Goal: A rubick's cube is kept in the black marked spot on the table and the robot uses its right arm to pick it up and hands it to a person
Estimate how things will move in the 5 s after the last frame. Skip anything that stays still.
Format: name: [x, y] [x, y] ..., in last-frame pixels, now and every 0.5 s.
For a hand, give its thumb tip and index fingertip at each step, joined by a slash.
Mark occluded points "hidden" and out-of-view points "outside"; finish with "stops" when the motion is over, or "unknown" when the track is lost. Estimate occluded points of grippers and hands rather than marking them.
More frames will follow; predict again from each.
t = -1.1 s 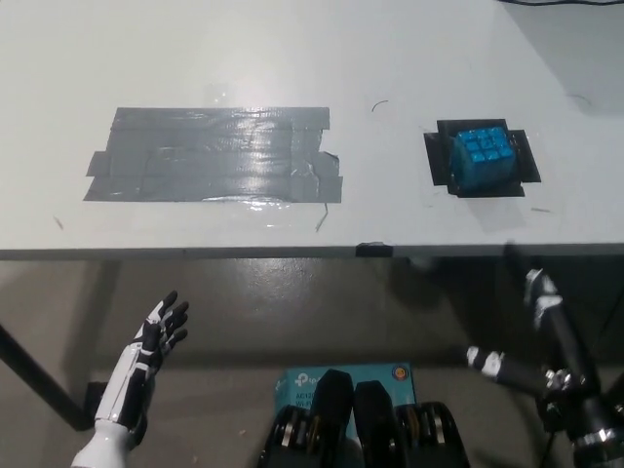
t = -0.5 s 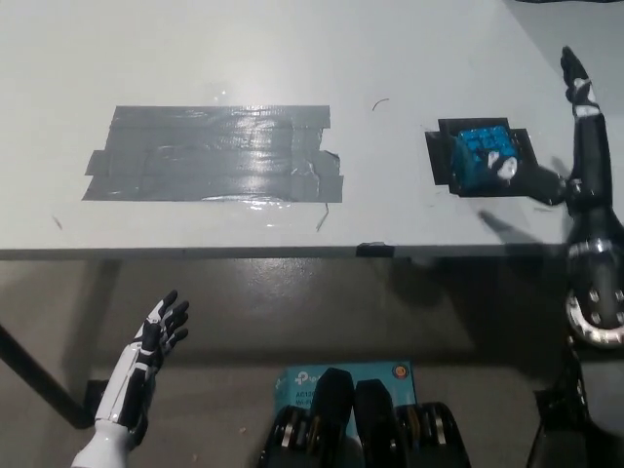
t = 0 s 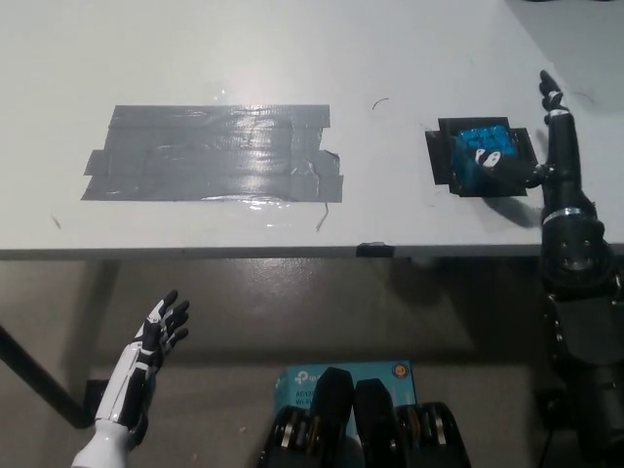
blue Rubik's cube: [484, 159] [483, 159] [482, 156] [478, 153] [472, 148] [474, 142] [488, 135] [507, 96] [523, 43] hidden [377, 52]
left robot hand: [153, 322]/[175, 291] [153, 319]/[175, 288] [153, 315]/[176, 284] [154, 311]/[176, 280] [154, 307]/[176, 276] [155, 301]/[177, 270] [155, 296]/[178, 265] [155, 298]/[178, 268] [157, 297]/[179, 267] [159, 290]/[181, 259] [159, 289]/[182, 259]
right robot hand: [475, 154]/[544, 71] [453, 167]/[513, 96] [447, 172]/[504, 104] [446, 162]/[499, 100] [446, 148]/[480, 104] [453, 137]/[477, 108] [468, 128]/[494, 99] [491, 86]/[532, 50] [490, 28]/[539, 0] [403, 8]/[447, 0] [355, 50]/[383, 9]
person's hand: outside outside outside outside outside outside outside outside [326, 97]/[358, 164] [327, 56]/[355, 118] [345, 22]/[350, 88]

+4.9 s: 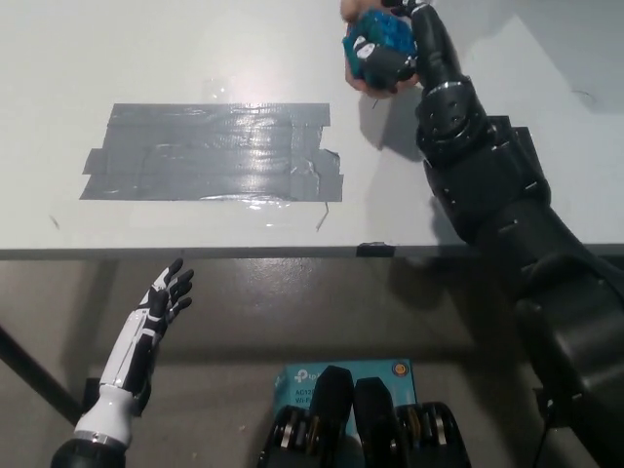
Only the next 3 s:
blue Rubik's cube: [379, 47] [365, 71] hidden hidden hidden hidden hidden
left robot hand: [159, 290]/[181, 259] [161, 288]/[182, 259] [162, 284]/[182, 255] [163, 287]/[183, 258] [165, 294]/[183, 267] [164, 303]/[181, 278] [164, 304]/[181, 278]
right robot hand: [357, 40]/[383, 2] [348, 90]/[382, 36] [344, 57]/[403, 9] [377, 95]/[442, 26] [450, 221]/[511, 142] [507, 290]/[558, 201] [499, 308]/[542, 220]
person's hand: [346, 17]/[352, 84] [338, 43]/[342, 107] outside outside outside outside outside

